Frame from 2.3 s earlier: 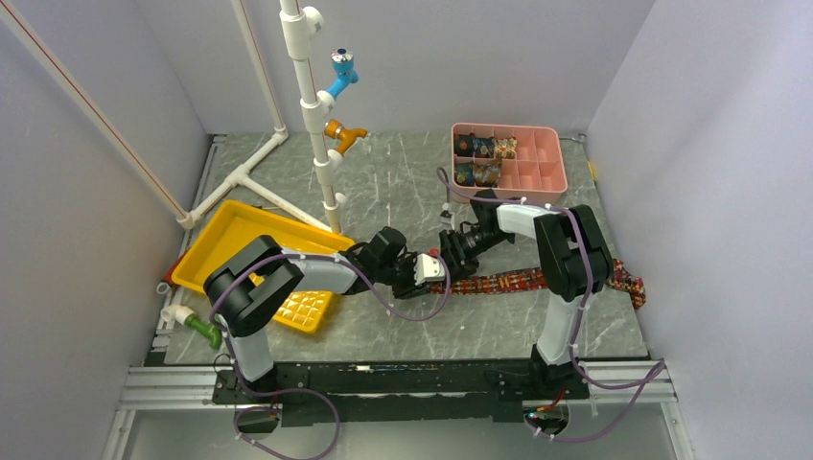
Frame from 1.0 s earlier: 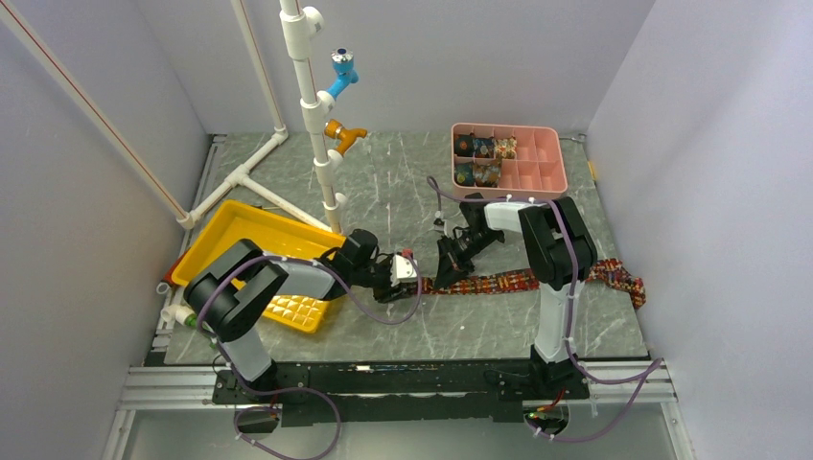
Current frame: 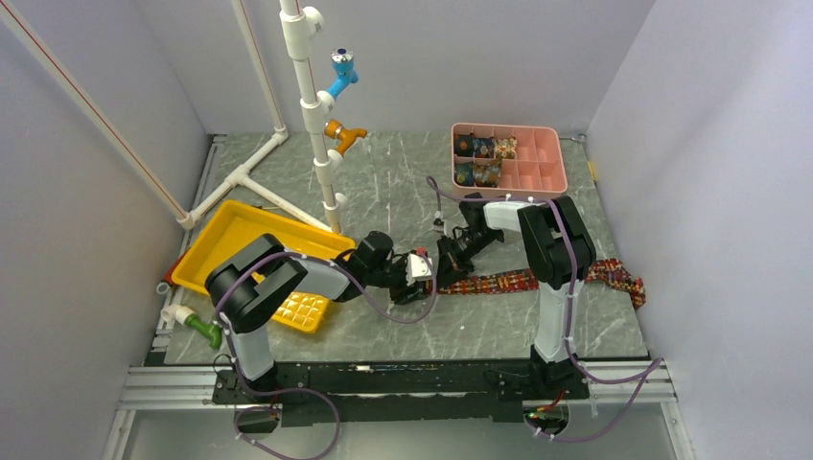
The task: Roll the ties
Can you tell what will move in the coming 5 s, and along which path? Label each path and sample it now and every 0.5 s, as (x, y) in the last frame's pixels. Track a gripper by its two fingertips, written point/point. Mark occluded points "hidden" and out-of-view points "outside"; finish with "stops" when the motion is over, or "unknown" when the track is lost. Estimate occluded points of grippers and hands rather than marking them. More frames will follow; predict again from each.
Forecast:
robot's left gripper: (424, 278)/(426, 296) (420, 280)/(421, 291) (419, 281)/(419, 291) (418, 282)/(419, 292) (416, 280)/(417, 297) (436, 282)/(437, 294) (438, 282)/(439, 292) (437, 282)/(438, 289) (438, 283)/(439, 289) (438, 279)/(439, 296) (441, 273)/(444, 301)
robot's right gripper: (436, 289)/(436, 289) (434, 289)/(437, 289) (438, 289)/(439, 289) (441, 287)/(443, 288) (445, 288)/(445, 288) (444, 289)/(444, 289) (443, 289)/(444, 289) (456, 280)/(462, 282) (445, 275)/(453, 278) (449, 283)/(449, 283) (453, 286)/(454, 286)

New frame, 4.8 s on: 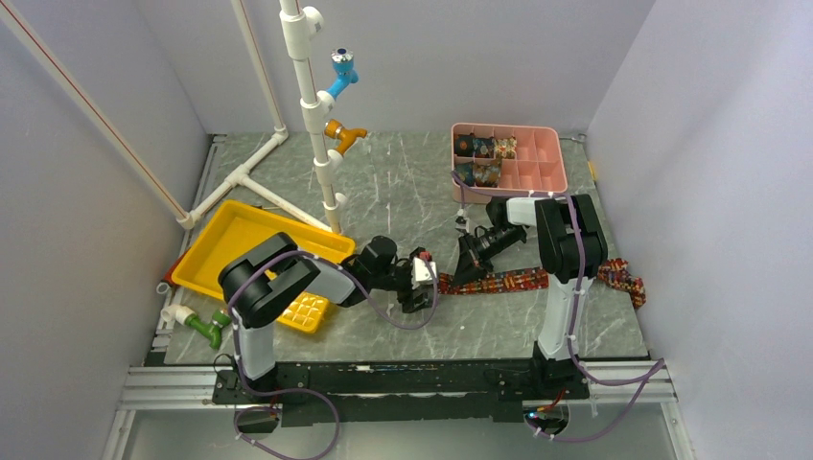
robot's left gripper: (434, 276)/(436, 305) (452, 272)/(455, 301) (450, 277)/(451, 288) (443, 278)/(444, 288) (439, 266)/(442, 293) (449, 276)/(449, 286) (445, 273)/(442, 290) (423, 270)/(423, 296) (419, 268)/(422, 285) (444, 266)/(444, 280) (447, 272)/(448, 284)

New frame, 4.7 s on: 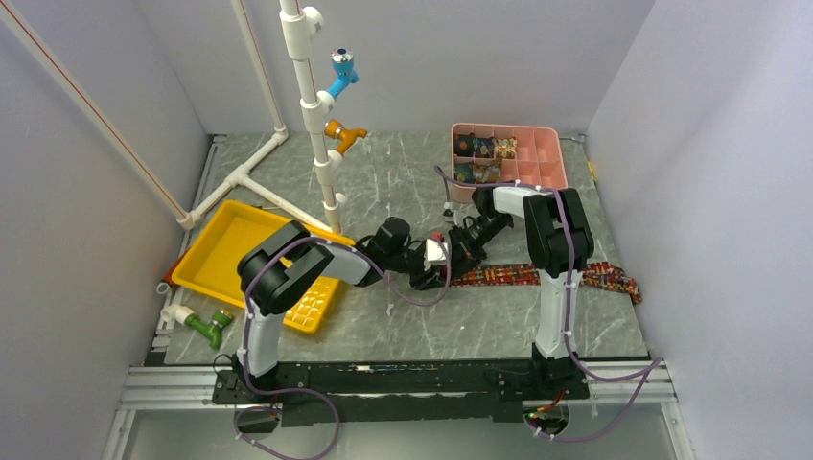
robot's left gripper: (447, 270)/(448, 285) (447, 274)/(448, 283) (443, 269)/(444, 277) (443, 268)/(444, 276) (441, 258)/(444, 280) (439, 254)/(441, 286) (455, 268)/(455, 280) (452, 270)/(452, 280) (442, 278)/(442, 287) (439, 280)/(438, 291) (435, 278)/(435, 287)
robot's right gripper: (450, 279)/(451, 280) (449, 280)/(450, 280) (457, 270)/(466, 274) (446, 266)/(454, 270) (452, 269)/(453, 269) (459, 272)/(459, 273) (456, 271)/(461, 274) (456, 270)/(459, 271) (457, 265)/(462, 268) (466, 271)/(470, 271) (466, 272)/(470, 272)

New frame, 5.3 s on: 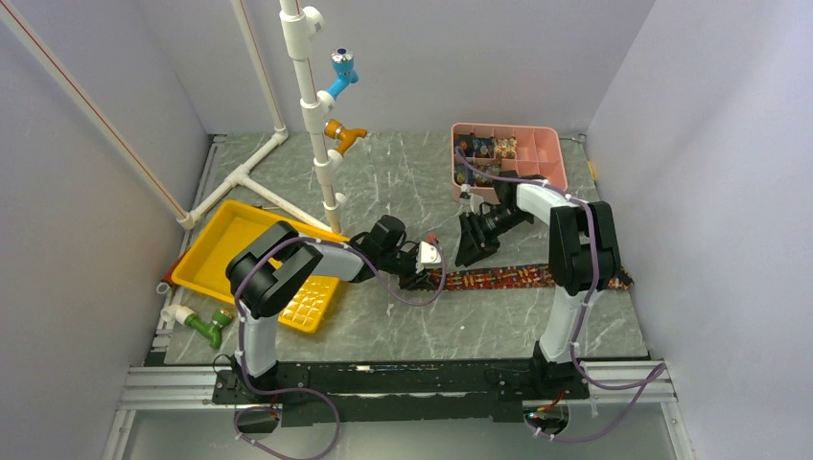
robot's left gripper: (435, 278)/(435, 286) (435, 277)/(435, 287) (429, 272)/(429, 301) (428, 264)/(431, 296) (440, 271)/(440, 288) (438, 267)/(437, 293) (419, 271)/(421, 296) (439, 267)/(440, 278) stops
robot's right gripper: (456, 264)/(463, 265) (438, 276)/(444, 278) (440, 280)/(441, 280) (440, 278)/(440, 278) (439, 272)/(439, 272) (443, 276)/(443, 276) (444, 278)/(444, 278) (444, 278)/(444, 278) (444, 278)/(444, 278) (453, 265)/(460, 266) (439, 270)/(445, 271)

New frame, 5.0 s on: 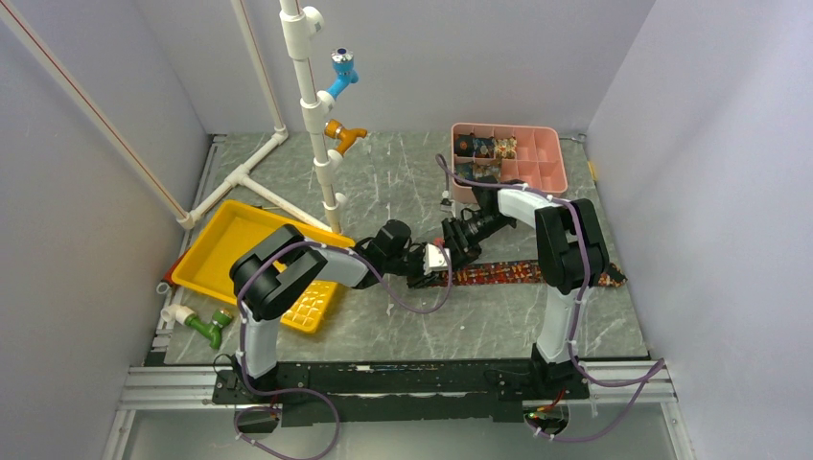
robot's left gripper: (441, 272)/(442, 282) (440, 269)/(441, 286) (432, 264)/(433, 296) (447, 268)/(451, 290) (444, 275)/(446, 286) (436, 276)/(437, 286) (437, 277)/(437, 288) (437, 278)/(437, 289) (437, 278)/(436, 289) (433, 279)/(434, 291) (425, 279)/(426, 288)
robot's right gripper: (439, 270)/(445, 271) (447, 273)/(447, 273) (453, 278)/(454, 278) (453, 279)/(453, 279) (449, 277)/(453, 278) (505, 264)/(510, 264) (557, 281)/(562, 280) (554, 274)/(565, 271) (467, 262)/(472, 261) (446, 284)/(453, 286) (448, 285)/(454, 286)

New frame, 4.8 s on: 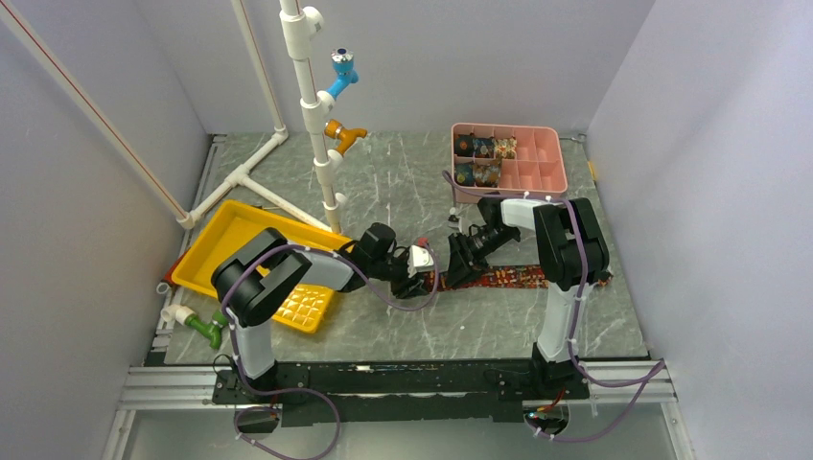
robot's left gripper: (425, 278)/(427, 293) (425, 279)/(426, 286) (426, 280)/(427, 287) (428, 276)/(430, 290) (419, 270)/(422, 296) (435, 275)/(438, 289) (436, 277)/(437, 285) (436, 277)/(437, 285) (431, 266)/(434, 290) (441, 273)/(444, 296) (444, 278)/(445, 285)
robot's right gripper: (447, 285)/(454, 286) (445, 275)/(455, 276) (432, 272)/(441, 275) (439, 278)/(440, 278) (442, 280)/(443, 280) (442, 281)/(442, 281) (444, 271)/(454, 273) (440, 276)/(445, 277) (450, 282)/(450, 282) (450, 282)/(450, 282) (450, 277)/(457, 279)

